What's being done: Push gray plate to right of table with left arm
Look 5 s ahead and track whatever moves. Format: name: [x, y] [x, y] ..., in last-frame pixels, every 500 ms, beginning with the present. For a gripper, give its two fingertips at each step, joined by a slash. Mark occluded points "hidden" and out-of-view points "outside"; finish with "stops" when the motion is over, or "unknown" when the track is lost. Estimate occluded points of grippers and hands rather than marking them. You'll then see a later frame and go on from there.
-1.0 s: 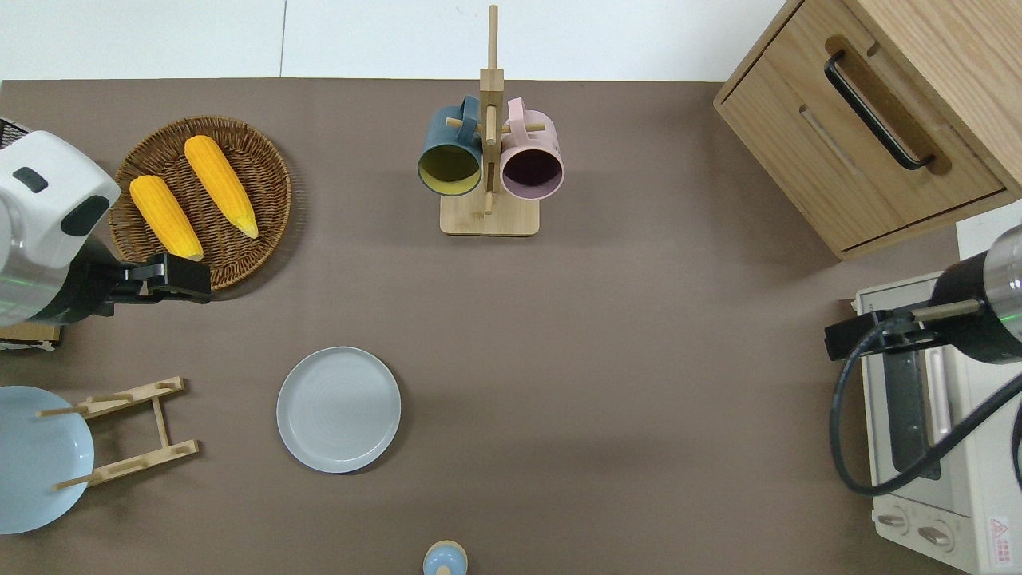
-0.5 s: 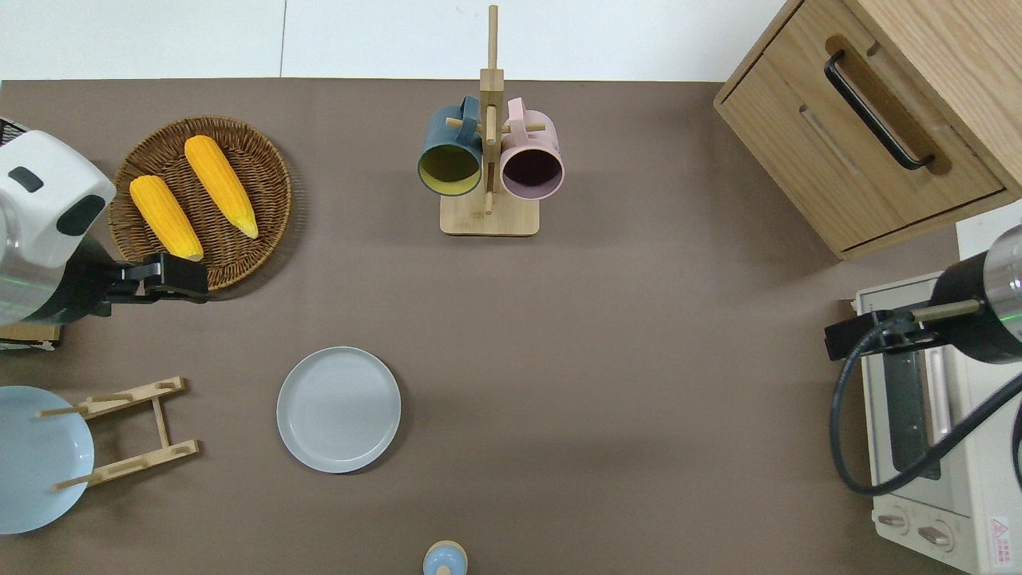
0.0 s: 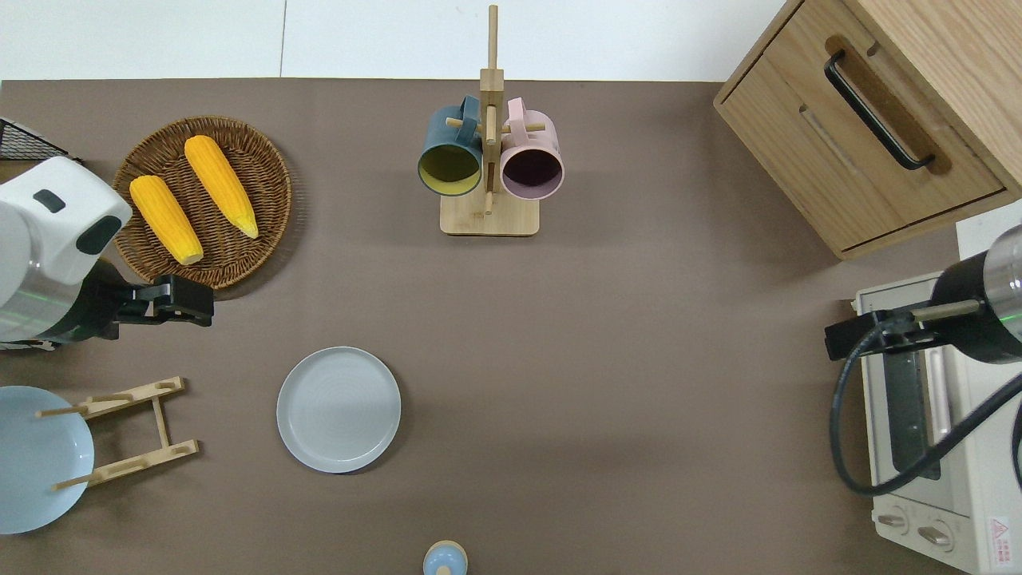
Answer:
gray plate: [338, 409] [338, 409] [338, 409] [338, 409] [338, 408] [340, 405] [391, 390] [458, 384] [526, 381] [549, 379] [564, 377]
robot's left gripper: [205, 316]/[118, 329] [233, 367]/[156, 379] [267, 409]/[202, 420] [300, 407]/[243, 418] [289, 409]/[272, 412] [282, 409]/[281, 409] [323, 409]/[322, 409] [404, 405]/[403, 405] [479, 410]/[478, 411] [510, 408]/[509, 409] [514, 407]/[510, 409]

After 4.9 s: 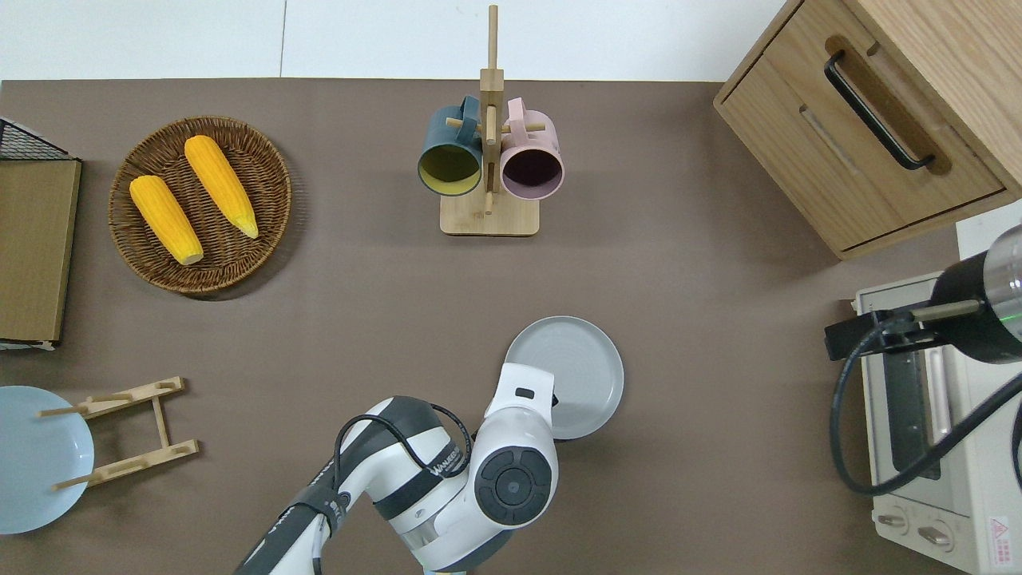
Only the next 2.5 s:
robot's left gripper: [513, 407]/[511, 409] [523, 392]/[492, 409] [477, 357]/[419, 373] [365, 340]/[297, 349] [240, 324]/[160, 328] [187, 305]/[95, 307]

